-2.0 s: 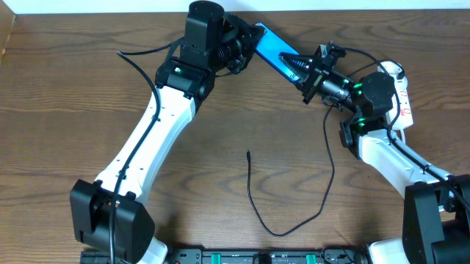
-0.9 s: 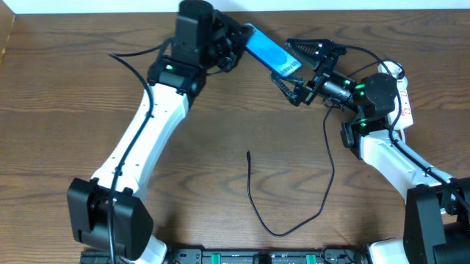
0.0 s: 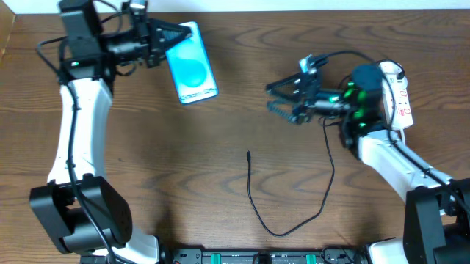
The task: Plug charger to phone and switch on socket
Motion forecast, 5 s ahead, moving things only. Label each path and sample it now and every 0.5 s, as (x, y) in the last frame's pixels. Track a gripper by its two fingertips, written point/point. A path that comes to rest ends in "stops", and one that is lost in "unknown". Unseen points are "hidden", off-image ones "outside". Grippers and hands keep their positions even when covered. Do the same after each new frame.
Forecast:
blue-screen Galaxy phone: (190, 63) (169, 63) (168, 63) (168, 63) (168, 63) (168, 63) (168, 63) (167, 60) (162, 45) (156, 35) (161, 34)
black charger cable: (330, 158) (330, 158) (330, 158) (330, 158) (330, 158) (330, 158) (330, 158) (325, 153) (314, 146) (303, 139) (295, 136)
robot's left gripper: (189, 33)/(189, 33) (169, 33)/(169, 32) (168, 33)/(168, 32) (168, 33)/(168, 32) (168, 33)/(168, 32) (168, 33)/(168, 32) (168, 33)/(168, 32) (167, 32)/(167, 31) (156, 13)/(156, 13) (142, 2)/(142, 1) outside
robot's right gripper: (264, 91)/(265, 107) (237, 123)/(257, 137) (233, 130)/(264, 136) (234, 147)/(264, 149) (236, 155)/(264, 156) (238, 162)/(264, 162) (252, 162)/(252, 162) (219, 146)/(219, 146) (200, 127)/(200, 127) (195, 115)/(195, 115) (196, 102)/(196, 102)

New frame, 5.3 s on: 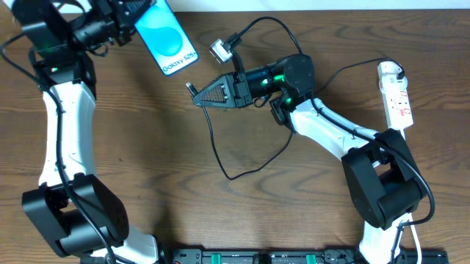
blue-screen Galaxy phone: (164, 34) (167, 35) (171, 37) (173, 39) (177, 39) (178, 38) (181, 38) (184, 39) (183, 38) stops
robot's left gripper: (157, 0)/outside (162, 1)/(162, 0) (167, 3)/(167, 2) (169, 4)/(169, 4) (173, 5)/(173, 4) (173, 5)/(173, 4) (178, 5)/(178, 4) (183, 5)/(183, 5) (183, 4)/(183, 4) (181, 1)/(181, 1) (188, 9)/(188, 8)
robot's right gripper: (196, 101)/(196, 101) (199, 97)/(199, 97) (198, 96)/(198, 96) (199, 94)/(199, 94) (199, 94)/(199, 94) (202, 91)/(202, 91) (202, 91)/(202, 91) (202, 93)/(202, 93) (201, 89)/(201, 89) (199, 83)/(199, 83) (202, 64)/(199, 67)

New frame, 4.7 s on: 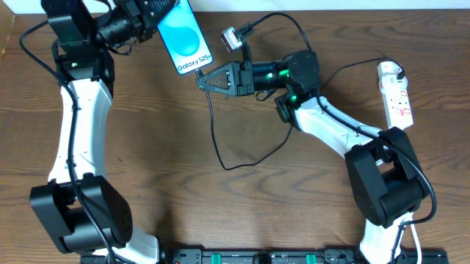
blue-screen Galaxy phone: (182, 34) (179, 40) (177, 44) (183, 56) (207, 88) (233, 111) (247, 117) (258, 119) (258, 123) stops
black charger cable: (291, 129) (290, 130) (289, 132) (289, 134) (289, 139) (287, 142) stops
robot's left gripper: (181, 2)/(181, 1) (182, 9)/(182, 8) (176, 13)/(176, 13) (180, 23)/(180, 23) (208, 66)/(209, 66) (233, 93)/(233, 93) (260, 99)/(260, 98) (260, 99)/(261, 99) (261, 106)/(262, 106) (261, 107)/(263, 106) (258, 108)/(268, 104)
robot's right gripper: (199, 80)/(199, 80) (209, 59)/(206, 62) (237, 64)/(247, 83) (259, 100)/(283, 117) (290, 89)/(321, 104) (295, 95)/(328, 109) (296, 97)/(330, 110) stops

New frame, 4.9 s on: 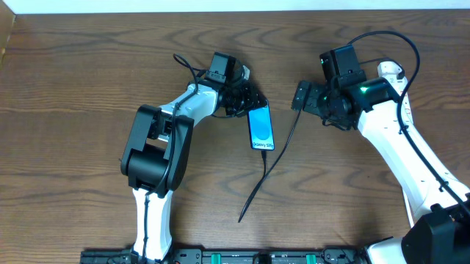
black charger cable: (287, 144) (287, 144) (300, 147) (305, 149) stops
robot's left gripper: (259, 108)/(266, 105) (254, 109)/(269, 102) (240, 110)/(259, 102) (196, 104)/(223, 95) (150, 92)/(187, 83) (146, 91)/(183, 81) stops
robot's right gripper: (296, 100)/(330, 112) (296, 101)/(330, 113) (296, 101)/(330, 113) (296, 101)/(330, 113) (299, 104)/(333, 117) (298, 103)/(333, 115) (323, 82)/(359, 90) (408, 71)/(443, 85) (395, 82)/(424, 87) (382, 91)/(407, 97) (384, 88)/(409, 92)

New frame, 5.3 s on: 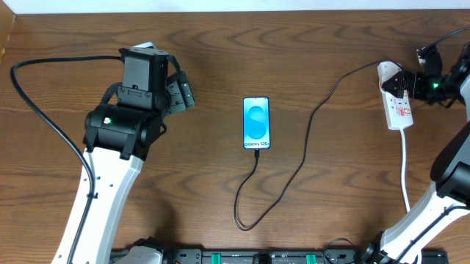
robot's right gripper: (385, 85)/(411, 89) (381, 84)/(407, 87) (381, 85)/(407, 88) (376, 91)/(402, 94) (379, 90)/(404, 95) (388, 84)/(414, 90) (379, 86)/(404, 91) (379, 88)/(404, 94) (379, 86)/(403, 93) (378, 86)/(402, 94) (402, 76)/(436, 88)

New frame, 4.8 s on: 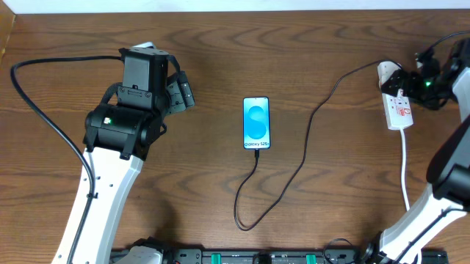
robot's left gripper: (146, 91)/(183, 82) (145, 91)/(183, 82) (145, 91)/(182, 81) (145, 91)/(182, 81) (145, 93)/(182, 83) (143, 94)/(181, 84) (123, 103)/(158, 90) (119, 127)/(152, 125) (120, 145)/(151, 137) (125, 153)/(157, 144) (129, 151)/(164, 146)
robot's right gripper: (384, 88)/(412, 98) (423, 65)/(464, 78) (427, 63)/outside stops

